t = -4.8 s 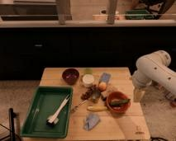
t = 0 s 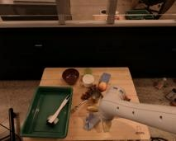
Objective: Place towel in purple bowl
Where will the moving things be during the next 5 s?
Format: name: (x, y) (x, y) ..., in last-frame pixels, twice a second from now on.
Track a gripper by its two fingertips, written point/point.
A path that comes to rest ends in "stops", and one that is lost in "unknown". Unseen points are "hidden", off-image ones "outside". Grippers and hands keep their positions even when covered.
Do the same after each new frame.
crumpled blue towel: (92, 121) (92, 121) (92, 121) (92, 121) (92, 121) (92, 122) (92, 125) (91, 125) (91, 123) (92, 120) (93, 117)
robot's right gripper: (106, 131)/(99, 109) (104, 132)/(97, 110) (103, 131)/(96, 110) (102, 131)/(95, 110) (102, 132)/(93, 112) (101, 133)/(91, 114) (99, 133)/(89, 117) (95, 128)/(92, 123) (93, 127)/(93, 125) (93, 123)/(92, 122) (95, 117)/(94, 116)

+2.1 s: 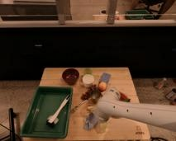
crumpled blue towel: (92, 121) (92, 122) (92, 125) (91, 125) (92, 122) (92, 119) (93, 116) (92, 113) (90, 109) (89, 106) (87, 102)
robot's right gripper: (102, 132)/(92, 112) (101, 133)/(90, 115) (98, 132)/(90, 118) (94, 127)/(92, 124) (93, 126)/(93, 125) (93, 122)/(92, 121) (96, 116)/(95, 115) (98, 111)/(97, 110) (96, 107)/(96, 106) (95, 102)/(94, 101) (93, 98)/(93, 97)

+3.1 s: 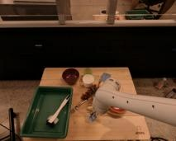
crumpled blue towel: (93, 116) (92, 112) (90, 109) (88, 105) (87, 102) (85, 98) (83, 95) (82, 91) (80, 87) (79, 84) (77, 80)
robot's right gripper: (96, 115)/(96, 114) (98, 110)/(97, 109) (96, 106)/(96, 105) (95, 101)/(94, 100) (93, 96)/(92, 95) (91, 92)/(90, 91) (90, 88)/(89, 87) (87, 85)/(87, 84) (86, 83)/(85, 83) (83, 81)/(82, 80) (80, 79)/(79, 78)

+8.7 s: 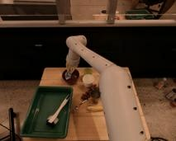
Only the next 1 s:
robot's right gripper: (71, 74)/(70, 73) (71, 74)/(69, 73) (75, 76)/(65, 70)

